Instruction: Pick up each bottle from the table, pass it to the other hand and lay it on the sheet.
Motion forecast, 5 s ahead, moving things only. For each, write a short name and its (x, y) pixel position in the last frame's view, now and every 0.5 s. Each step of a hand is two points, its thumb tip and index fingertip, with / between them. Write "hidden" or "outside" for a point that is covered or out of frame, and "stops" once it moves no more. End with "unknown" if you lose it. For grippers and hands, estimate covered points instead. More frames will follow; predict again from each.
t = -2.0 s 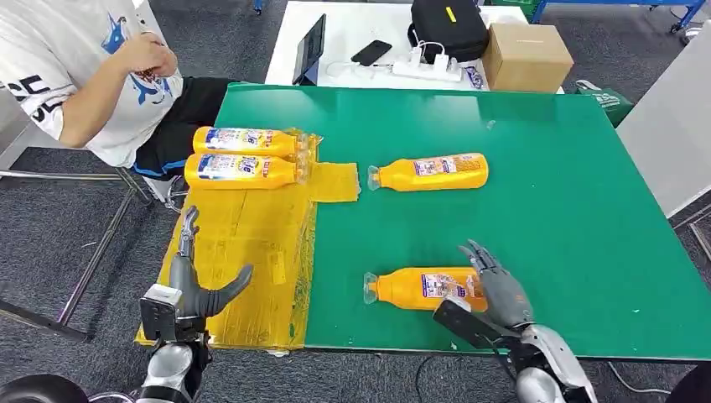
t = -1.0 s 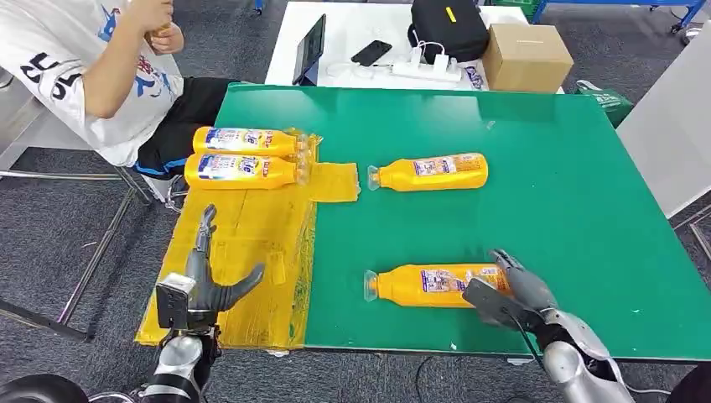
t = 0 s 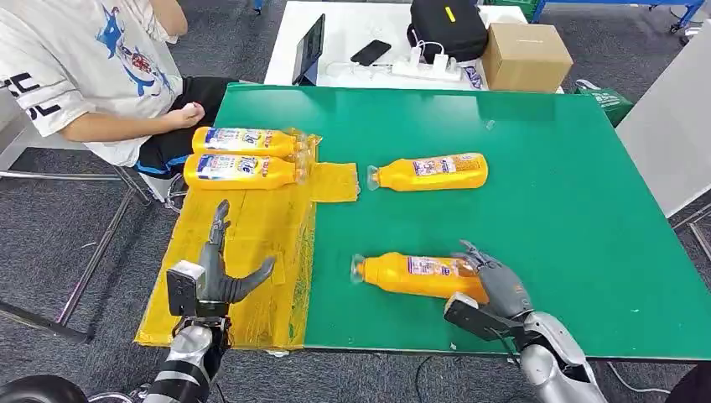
orange detergent bottle: (428, 276) (426, 276) (425, 266) (424, 260) (424, 259) (424, 259) (422, 259) (412, 256) (407, 255) (400, 254) (394, 251)
left robot hand: (273, 258)/(227, 200) (278, 263)/(235, 204) (281, 266)/(240, 208) (283, 266)/(242, 208) (282, 267)/(241, 210) (282, 271)/(241, 213) (281, 271)/(241, 216) (282, 273)/(243, 219) (284, 277)/(247, 221) stops
right robot hand: (458, 303)/(455, 254) (454, 299)/(456, 263) (449, 302)/(456, 255) (444, 302)/(455, 253) (442, 298)/(457, 247) (440, 293)/(461, 230) (431, 283)/(465, 224) (421, 287)/(456, 234) (417, 288)/(455, 238) (413, 290)/(449, 242) (408, 294)/(439, 248)
human hand on the left: (194, 105)/(202, 112) (195, 106)/(203, 113) (195, 108)/(202, 114) (193, 107)/(201, 115) (194, 106)/(202, 114) (191, 99)/(200, 107) (162, 52)/(174, 63) (144, 12)/(155, 26) (137, 11)/(149, 27) (138, 8)/(149, 19) (155, 23)/(166, 36)
human hand on the right: outside outside outside outside outside (150, 1)/(159, 3) (150, 36)/(165, 37) (151, 46)/(157, 53) (147, 41)/(145, 51) (146, 40)/(137, 48) (159, 43)/(155, 55)

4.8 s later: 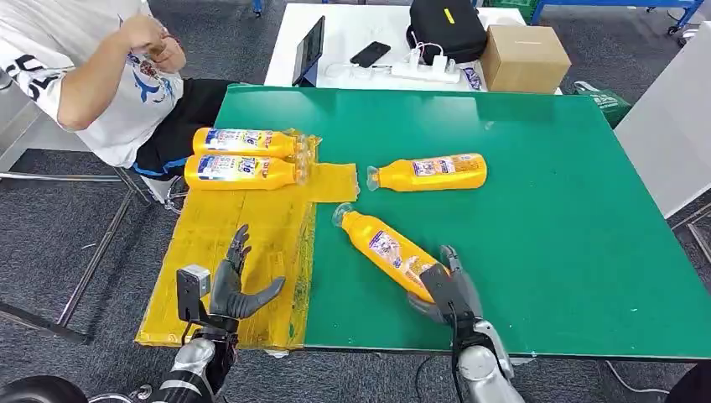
orange detergent bottle: (394, 253) (394, 249) (394, 247) (405, 230) (425, 206) (420, 202) (384, 212) (335, 227) (287, 242) (274, 257) (267, 262)
left robot hand: (283, 278)/(246, 225) (281, 278)/(244, 226) (280, 278)/(243, 226) (280, 279)/(243, 229) (281, 280)/(245, 230) (281, 277)/(256, 227) (282, 275)/(266, 222) (285, 274)/(272, 218) (289, 274)/(278, 214) (289, 276)/(278, 207) (278, 276)/(273, 212)
right robot hand: (409, 295)/(442, 247) (407, 292)/(435, 250) (406, 290)/(430, 252) (415, 279)/(444, 238) (430, 264)/(468, 220) (427, 265)/(467, 217) (398, 275)/(434, 225) (358, 288)/(388, 235) (318, 301)/(341, 246) (309, 318)/(328, 259) (304, 322)/(321, 263)
human hand on the left: (153, 22)/(164, 34) (157, 25)/(167, 37) (159, 25)/(169, 39) (157, 22)/(167, 37) (158, 24)/(168, 39) (163, 31)/(173, 45) (155, 30)/(168, 44) (138, 23)/(158, 38) (122, 16)/(148, 31) (186, 99)/(194, 111) (188, 104)/(194, 116)
human hand on the right: (158, 41)/(153, 53) (160, 45)/(158, 58) (162, 48)/(162, 60) (162, 46)/(159, 58) (163, 46)/(160, 58) (168, 50)/(167, 63) (199, 40)/(200, 52) (245, 22)/(251, 31) (291, 3)/(301, 10) (300, 6)/(312, 12) (299, 7)/(312, 13)

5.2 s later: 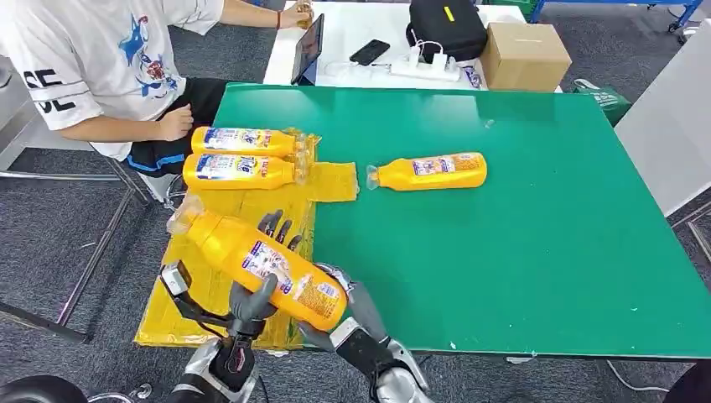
orange detergent bottle: (262, 265) (257, 269) (244, 257) (201, 220) (209, 202) (223, 219) (225, 228) (224, 233) (225, 240) (228, 244) (228, 244)
orange detergent bottle: (430, 173) (430, 173) (430, 173) (430, 173) (430, 173) (430, 173) (436, 212) (444, 261) (445, 279) stops
left robot hand: (273, 276)/(270, 214) (267, 276)/(262, 227) (266, 263)/(252, 221) (237, 224)/(205, 194) (229, 225)/(214, 175) (228, 242)/(240, 196) (228, 249)/(244, 207) (228, 253)/(242, 213) (238, 261)/(248, 214) (252, 272)/(258, 215) (250, 256)/(241, 205)
right robot hand: (301, 324)/(318, 265) (295, 329)/(314, 269) (295, 340)/(308, 268) (334, 318)/(334, 248) (419, 280)/(441, 193) (443, 267)/(475, 172) (437, 268)/(464, 174) (428, 271)/(448, 179) (423, 273)/(439, 183) (422, 273)/(439, 186) (420, 275)/(438, 190)
human hand on the left: (188, 106)/(192, 118) (187, 107)/(191, 119) (187, 108)/(191, 120) (187, 109)/(191, 120) (188, 108)/(192, 119) (178, 85)/(185, 95) (261, 154)/(257, 166) (367, 248)/(349, 261) (332, 159)/(327, 177) (225, 102)/(224, 118) (180, 174)/(161, 202)

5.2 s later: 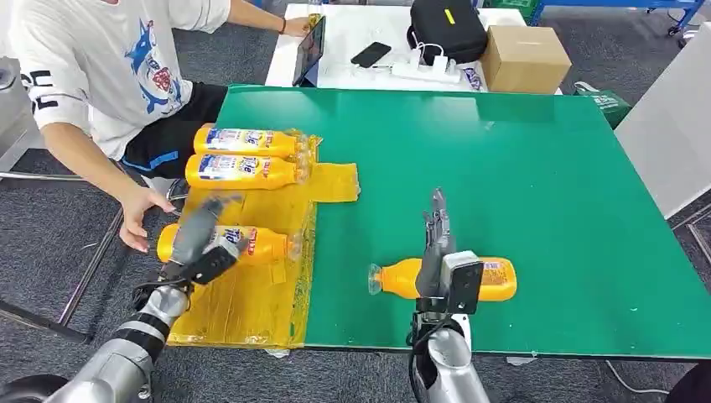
orange detergent bottle: (228, 244) (231, 233) (234, 197) stops
orange detergent bottle: (444, 278) (444, 278) (444, 277) (441, 269) (435, 258) (424, 241) (413, 223) (437, 185) (425, 197) (339, 242) (297, 268)
left robot hand: (246, 242)/(228, 197) (187, 197)/(118, 158) (235, 231)/(171, 181) (251, 231)/(193, 180) (259, 230)/(206, 178) (264, 233)/(213, 182) (269, 235)/(220, 185) (277, 236)/(231, 189) (293, 260)/(271, 196) (309, 281)/(286, 220) (314, 295)/(301, 219)
right robot hand: (419, 276)/(437, 191) (396, 274)/(427, 217) (445, 297)/(461, 241) (463, 288)/(478, 233) (464, 282)/(473, 226) (452, 272)/(465, 220) (439, 262)/(457, 214) (450, 239)/(486, 195) (437, 256)/(476, 209) (360, 296)/(386, 245) (318, 319)/(341, 267)
human hand on the left: (174, 210)/(148, 247) (176, 201)/(168, 227) (184, 169)/(175, 201) (187, 143)/(188, 165) (198, 127)/(196, 150) stops

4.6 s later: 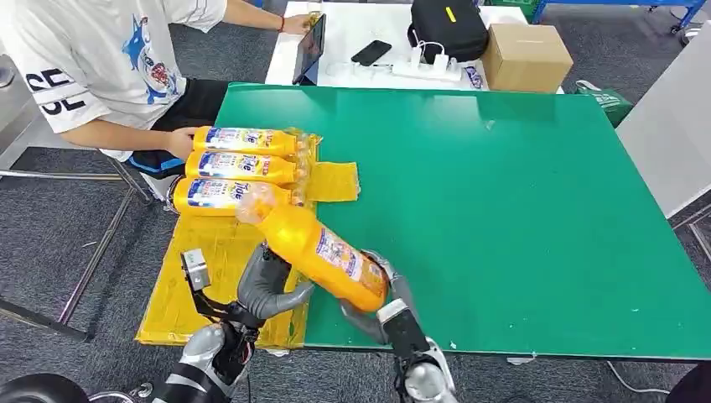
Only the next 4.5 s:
orange detergent bottle: (319, 252) (292, 272) (290, 273) (288, 274) (280, 269) (245, 240) (210, 210) (202, 212) (213, 236) (221, 255)
left robot hand: (312, 285)/(288, 226) (314, 297)/(304, 217) (310, 294)/(298, 224) (306, 290)/(292, 231) (297, 281)/(280, 232) (269, 252)/(250, 204) (242, 222)/(219, 177) (230, 227)/(218, 184) (229, 256)/(236, 214) (228, 278)/(251, 238)
right robot hand: (342, 304)/(366, 253) (312, 323)/(334, 271) (307, 322)/(326, 262) (302, 322)/(318, 254) (312, 314)/(327, 241) (384, 273)/(406, 210) (456, 233)/(485, 179) (478, 225)/(509, 171) (467, 239)/(497, 179) (458, 250)/(487, 185)

